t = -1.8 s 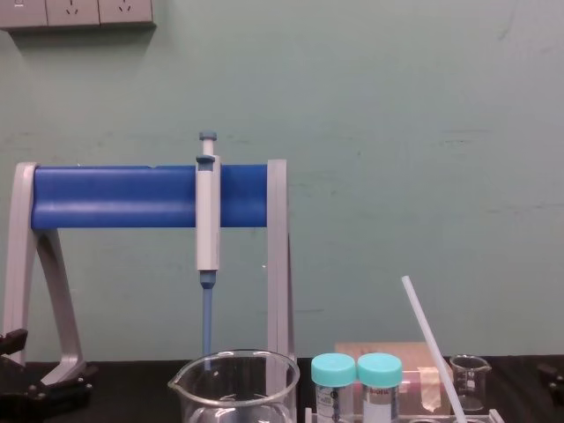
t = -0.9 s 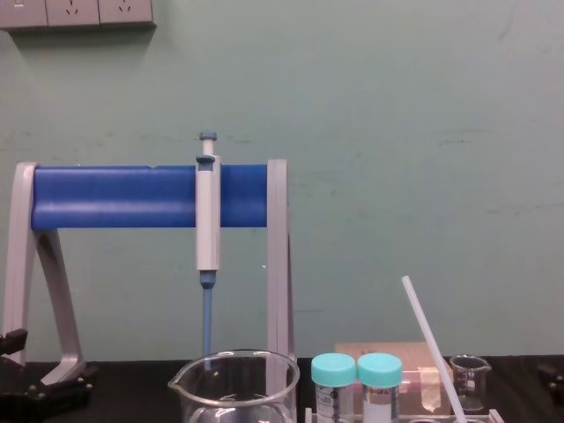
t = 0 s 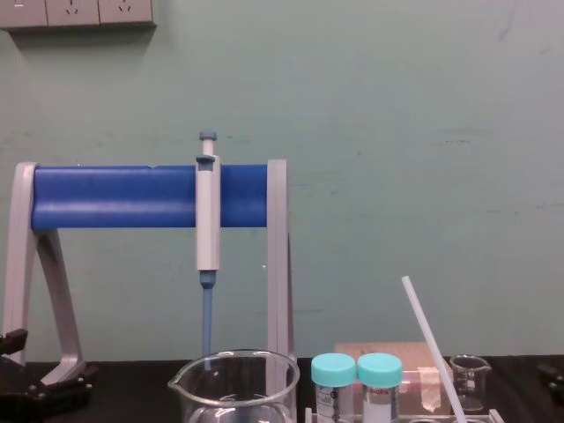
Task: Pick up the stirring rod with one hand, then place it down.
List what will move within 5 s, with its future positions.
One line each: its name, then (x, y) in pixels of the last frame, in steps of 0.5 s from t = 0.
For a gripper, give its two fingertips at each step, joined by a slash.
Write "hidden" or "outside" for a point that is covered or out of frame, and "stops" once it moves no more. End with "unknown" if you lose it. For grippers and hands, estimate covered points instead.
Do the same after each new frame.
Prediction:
white stirring rod: (449, 388) (449, 388) (449, 388) (449, 388) (449, 388) (449, 388) (449, 388) (449, 388) (454, 387) (444, 369) (449, 336)
right gripper: (542, 373)/(562, 367) (537, 345)/(562, 340) (469, 287)/(524, 287) (417, 295)/(476, 291) (396, 322)/(454, 313) (395, 329)/(447, 320) (397, 332)/(442, 323) (410, 330)/(432, 326) (420, 329)/(427, 327) (412, 308)/(420, 305) (419, 272)/(428, 270)

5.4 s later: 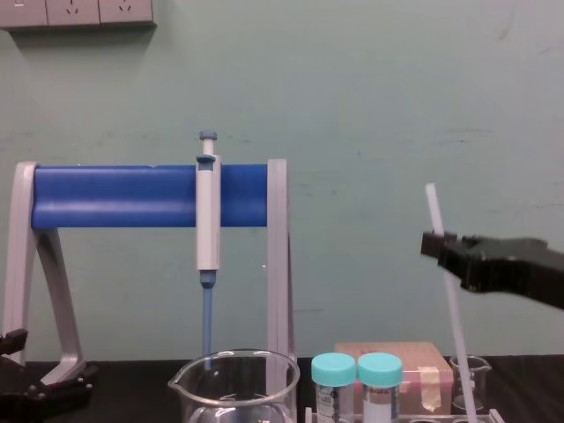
white stirring rod: (452, 309) (465, 196) (471, 184) (478, 173) (484, 162) (481, 166) (481, 168) (482, 173) (481, 179) (480, 186) (481, 244)
right gripper: (426, 244)/(434, 242) (446, 133)/(455, 133) (452, 121)/(461, 121) (459, 109)/(467, 110) (465, 97)/(473, 98) (462, 100)/(470, 101) (461, 103)/(469, 104) (461, 107)/(469, 108) (461, 113)/(469, 114) (460, 119)/(468, 120) (460, 177)/(469, 178)

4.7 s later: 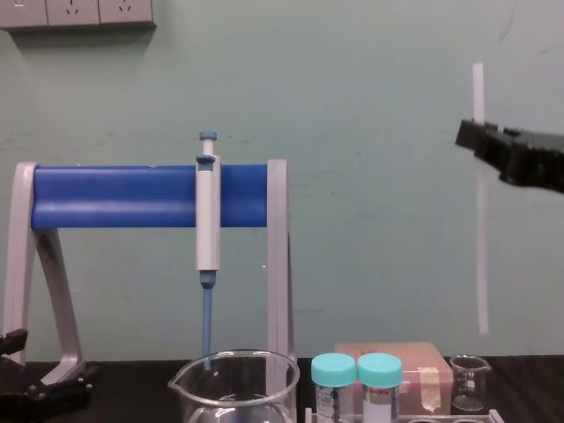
white stirring rod: (481, 199) (480, 265) (474, 292) (468, 313) (463, 334) (458, 350) (457, 364) (460, 374) (455, 378) (451, 386) (453, 388)
right gripper: (461, 133)/(469, 134) (459, 198)/(468, 199) (454, 226)/(462, 225) (448, 247)/(457, 247) (443, 269)/(452, 268) (436, 286)/(445, 285) (433, 301)/(441, 300) (433, 313)/(442, 311) (429, 317)/(444, 312) (415, 318)/(452, 308) (407, 320)/(461, 307)

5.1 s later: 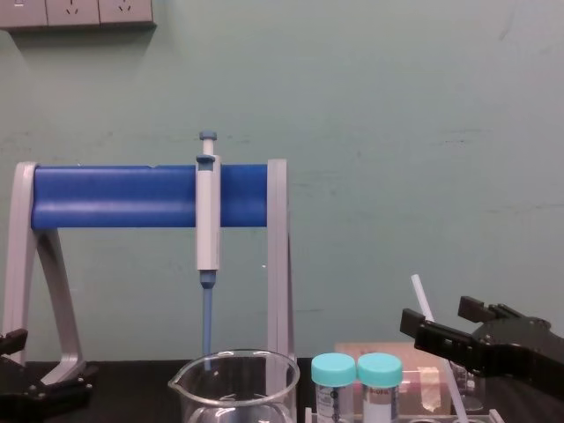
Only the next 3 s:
right gripper: (405, 321)/(463, 307) (478, 251)/(545, 243) (512, 329)/(562, 323) stops

